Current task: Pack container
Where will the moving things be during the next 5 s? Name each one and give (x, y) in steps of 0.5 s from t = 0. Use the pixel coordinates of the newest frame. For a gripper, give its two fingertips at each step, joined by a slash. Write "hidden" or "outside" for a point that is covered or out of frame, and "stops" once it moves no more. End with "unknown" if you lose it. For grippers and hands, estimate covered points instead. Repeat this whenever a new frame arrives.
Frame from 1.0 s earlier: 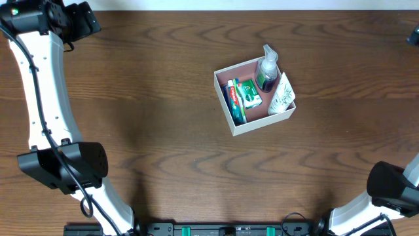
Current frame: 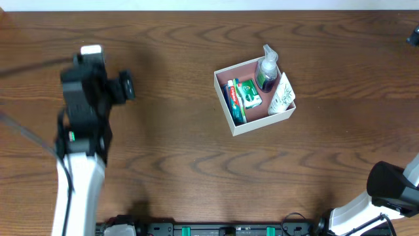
robot's left gripper: (86, 61)/(126, 60) (85, 108)/(126, 104) (89, 121)/(128, 116) (94, 128)/(131, 123) (98, 131)/(134, 126) stops
robot's right gripper: outside outside outside outside outside outside outside outside outside (378, 67)/(413, 86) (344, 110)/(377, 121)

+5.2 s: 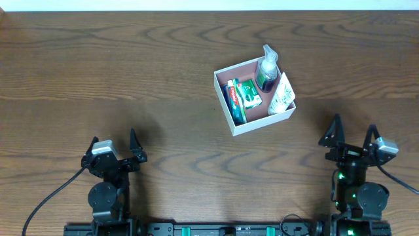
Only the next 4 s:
robot's right gripper: (338, 115)/(371, 124) (335, 118)/(367, 128) (336, 123)/(368, 134) (331, 127)/(363, 137) stops

